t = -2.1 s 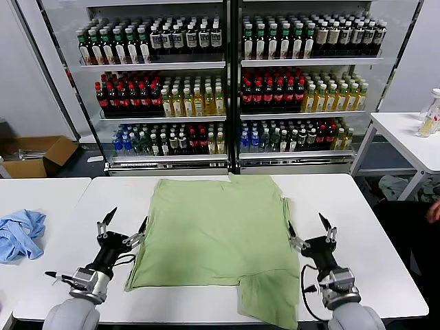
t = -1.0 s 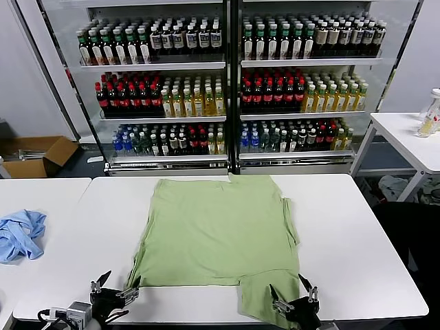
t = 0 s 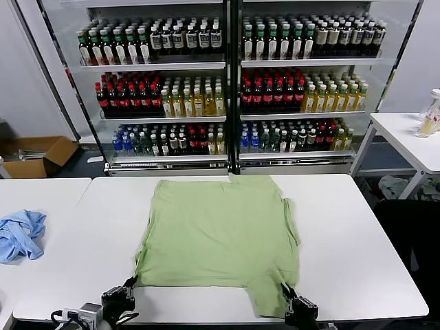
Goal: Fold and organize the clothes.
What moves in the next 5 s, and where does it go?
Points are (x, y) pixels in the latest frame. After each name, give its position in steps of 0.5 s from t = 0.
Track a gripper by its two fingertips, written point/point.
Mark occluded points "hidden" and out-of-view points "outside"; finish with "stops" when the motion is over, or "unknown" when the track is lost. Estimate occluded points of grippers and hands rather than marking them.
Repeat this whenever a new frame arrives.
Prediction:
green shirt: (220, 238) (221, 239) (218, 252) (219, 240) (220, 234) (220, 230) (220, 228) (220, 228) (220, 228) (219, 230) (220, 238)
robot's left gripper: (133, 276)/(136, 277) (129, 273)/(130, 274) (113, 298)/(114, 299) (116, 268)/(118, 268) (132, 242)/(133, 242) (140, 228)/(142, 228) (129, 227)/(143, 228) (122, 247)/(148, 249) (133, 256)/(144, 257) (138, 259)/(139, 259) (134, 266)/(135, 266)
robot's right gripper: (286, 290)/(284, 291) (291, 286)/(289, 287) (293, 303)/(290, 304) (292, 274)/(290, 275) (289, 250)/(286, 251) (283, 242)/(281, 242) (294, 240)/(280, 243) (304, 255)/(278, 260) (299, 264)/(283, 266) (294, 264)/(292, 264) (301, 267)/(299, 267)

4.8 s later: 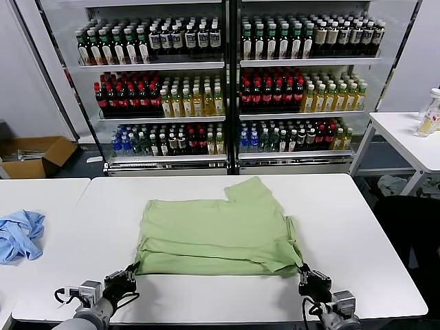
green shirt: (219, 234) (219, 243) (218, 251) (218, 251) (218, 251) (218, 251) (218, 251) (218, 251) (218, 251) (218, 252) (217, 257)
robot's left gripper: (136, 263)/(137, 263) (129, 278)/(131, 279) (117, 267)/(134, 270) (123, 231)/(150, 236) (131, 213)/(154, 217) (134, 209)/(155, 212) (133, 211)/(154, 214) (138, 213)/(151, 215) (147, 215)/(149, 215) (142, 211)/(143, 211) (141, 224)/(142, 225)
robot's right gripper: (299, 264)/(297, 265) (301, 283)/(298, 284) (316, 270)/(298, 275) (314, 226)/(286, 231) (286, 196)/(262, 199) (271, 191)/(250, 193) (266, 192)/(246, 193) (259, 194)/(244, 195) (254, 197)/(251, 197) (263, 192)/(262, 192) (279, 205)/(277, 205)

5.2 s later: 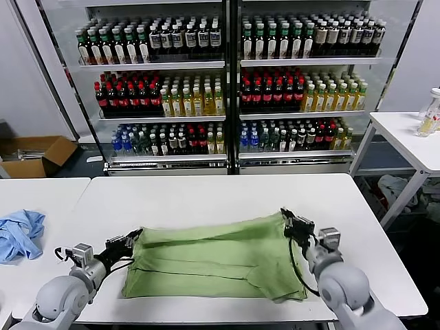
green shirt: (217, 260) (217, 265) (216, 266) (216, 266) (216, 266) (216, 266) (205, 266) (167, 264) (164, 263) (179, 263) (182, 263)
robot's left gripper: (140, 229)/(141, 229) (138, 240)/(139, 240) (137, 245)/(138, 245) (127, 240)/(142, 243) (119, 257)/(146, 256) (132, 258)/(144, 256) (133, 255)/(135, 255) (73, 243)/(75, 243) (114, 236)/(116, 236) (180, 239)/(182, 238) (204, 234)/(211, 233)
robot's right gripper: (282, 212)/(281, 212) (288, 232)/(287, 232) (287, 249)/(285, 250) (301, 245)/(286, 247) (314, 241)/(285, 246) (314, 240)/(285, 246) (313, 239)/(284, 244) (312, 233)/(283, 239) stops

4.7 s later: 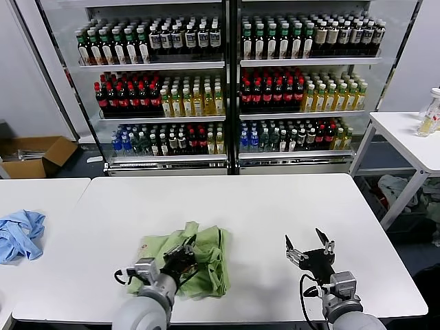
green shirt: (181, 263) (182, 263) (183, 263) (184, 263) (184, 263) (166, 263) (136, 259) (126, 254) (165, 252) (205, 251) (213, 253)
robot's left gripper: (191, 236)/(193, 236) (206, 228)/(219, 227) (145, 239)/(173, 238) (124, 256)/(151, 255) (137, 258)/(151, 258) (141, 255)/(142, 255) (79, 230)/(81, 229) (136, 228)/(137, 227) (213, 228)/(215, 228) (233, 219)/(239, 218) (188, 212)/(210, 213)
robot's right gripper: (315, 234)/(286, 239) (313, 232)/(284, 237) (306, 230)/(278, 235) (305, 230)/(276, 236) (306, 231)/(278, 237) (307, 230)/(278, 236) (307, 227)/(279, 233) (310, 227)/(281, 233) (313, 227)/(284, 233) (313, 227)/(284, 233) (300, 233)/(273, 238)

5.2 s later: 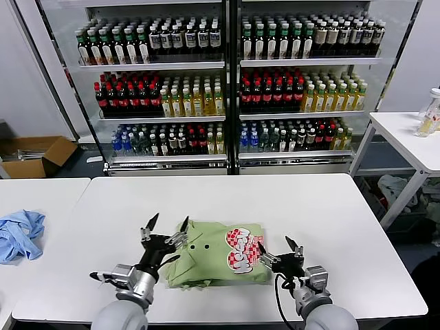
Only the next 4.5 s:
green shirt: (217, 254) (216, 254) (216, 254) (215, 254) (219, 251) (229, 247) (236, 250) stops
robot's left gripper: (161, 213)/(189, 215) (140, 210)/(169, 214) (133, 210)/(163, 215) (132, 212)/(162, 217) (133, 213)/(162, 218) (134, 210)/(163, 215) (138, 200)/(168, 210) (141, 193)/(171, 204) stops
robot's right gripper: (286, 241)/(260, 245) (284, 232)/(258, 237) (282, 240)/(256, 244) (266, 254)/(248, 255) (255, 250)/(252, 250) (270, 234)/(268, 234) (283, 235)/(270, 237) (311, 213)/(283, 218) (321, 202)/(292, 207) (327, 197)/(298, 202)

